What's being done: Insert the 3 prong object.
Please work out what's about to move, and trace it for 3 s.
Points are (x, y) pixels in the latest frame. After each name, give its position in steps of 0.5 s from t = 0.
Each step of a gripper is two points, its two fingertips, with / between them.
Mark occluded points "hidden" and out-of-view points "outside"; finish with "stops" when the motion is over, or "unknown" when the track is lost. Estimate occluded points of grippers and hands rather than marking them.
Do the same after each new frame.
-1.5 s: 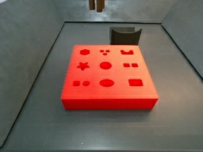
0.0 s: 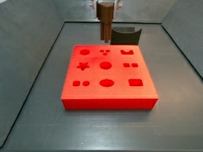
brown three-prong peg: (106, 21) (105, 29) (104, 35) (103, 40) (103, 45) (102, 48) (102, 50)
red block with shaped holes: (108, 76) (108, 76) (108, 76) (108, 77) (107, 77) (106, 79) (105, 80)
robot gripper: (96, 18)/(115, 18) (95, 26)/(113, 27) (95, 32)/(112, 34) (95, 38)/(111, 40) (95, 43)/(110, 46) (94, 46)/(109, 49) (94, 47)/(108, 50)

